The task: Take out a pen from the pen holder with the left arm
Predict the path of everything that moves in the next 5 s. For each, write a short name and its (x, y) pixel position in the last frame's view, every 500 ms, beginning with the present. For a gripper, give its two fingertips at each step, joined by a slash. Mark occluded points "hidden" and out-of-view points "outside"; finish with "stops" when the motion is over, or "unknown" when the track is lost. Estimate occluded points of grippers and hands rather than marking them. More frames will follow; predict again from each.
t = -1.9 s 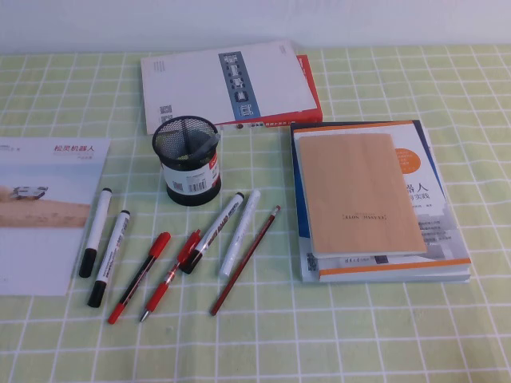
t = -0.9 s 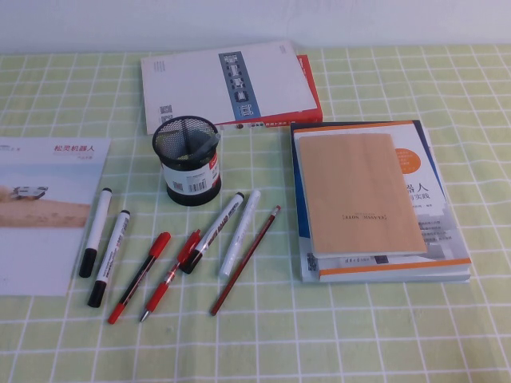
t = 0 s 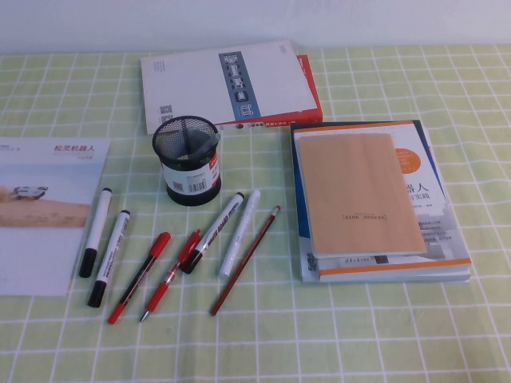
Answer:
robot's left gripper: outside outside (43, 173)/(43, 173) (169, 179)/(169, 179) (210, 196)/(210, 196) (207, 196)/(207, 196) (194, 139)/(224, 153) (211, 129)/(239, 149) (210, 126)/(232, 141) (213, 119)/(234, 134) (214, 123)/(225, 131)

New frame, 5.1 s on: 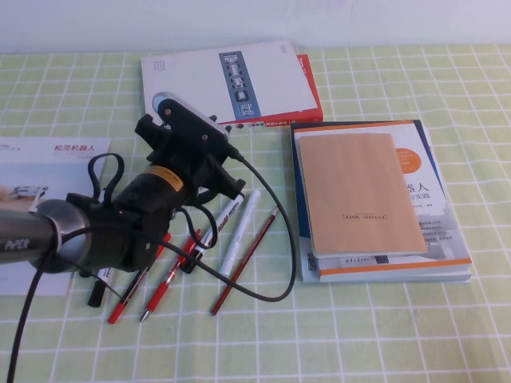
silver pen: hidden hidden (187, 146) (160, 136) (147, 206) (155, 252) (182, 256) (215, 254) (240, 260) (245, 263) (252, 271)
robot's left gripper: (214, 124)/(224, 131) (218, 127)/(221, 130) (209, 103)/(212, 105) (177, 64)/(181, 66) (158, 123)/(162, 125) (179, 207)/(182, 208) (200, 214)/(203, 215) (250, 206)/(253, 207) (268, 212)/(271, 213) (271, 216)/(274, 217) (262, 215)/(281, 223)

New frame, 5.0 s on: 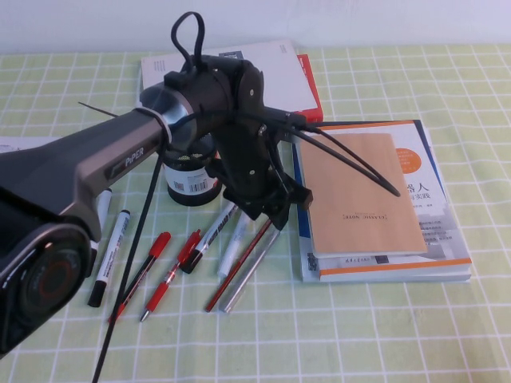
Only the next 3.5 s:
robot's left gripper: (262, 215)/(281, 223) (276, 195)/(279, 197) (176, 196)/(176, 196) (70, 259)/(70, 259) (55, 231)/(55, 231) outside outside outside

